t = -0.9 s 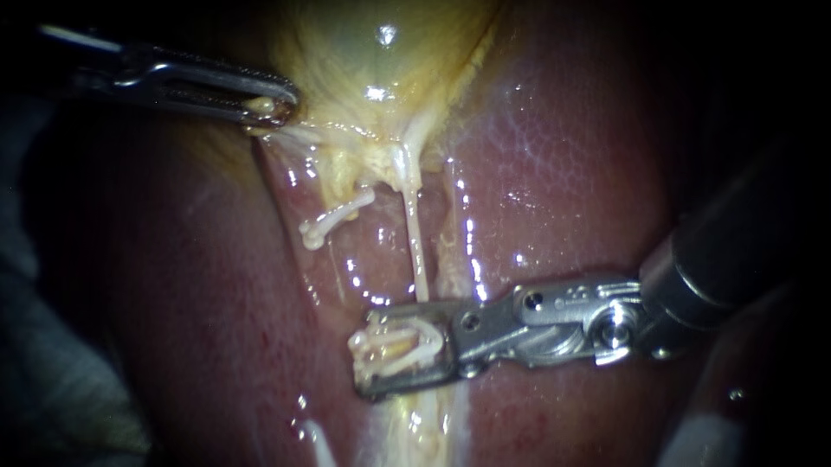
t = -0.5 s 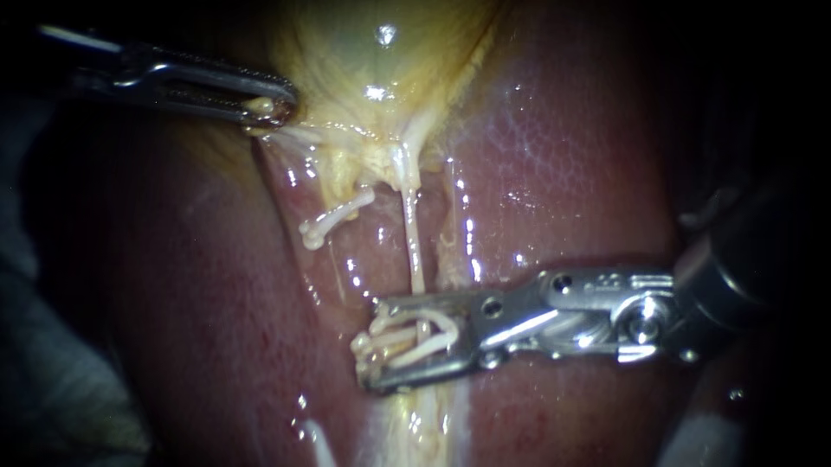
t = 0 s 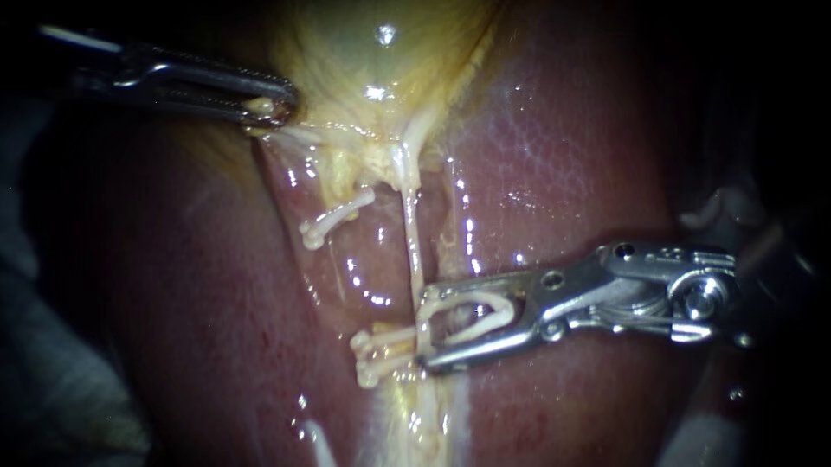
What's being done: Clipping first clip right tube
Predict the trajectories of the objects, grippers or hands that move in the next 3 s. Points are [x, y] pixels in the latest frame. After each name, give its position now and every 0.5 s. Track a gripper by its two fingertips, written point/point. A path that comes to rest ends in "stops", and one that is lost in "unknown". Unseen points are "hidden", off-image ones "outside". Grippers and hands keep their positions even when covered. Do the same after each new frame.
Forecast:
white surgical clip: [470, 315] [480, 304] [450, 317] [433, 334] [431, 348] [424, 344] [422, 339]
right gripper: [427, 291]/[423, 363] [441, 282]/[439, 345] [411, 294]/[408, 356] [391, 312]/[391, 376] [384, 330]/[386, 390] [378, 334]/[378, 369] [375, 332]/[378, 349]

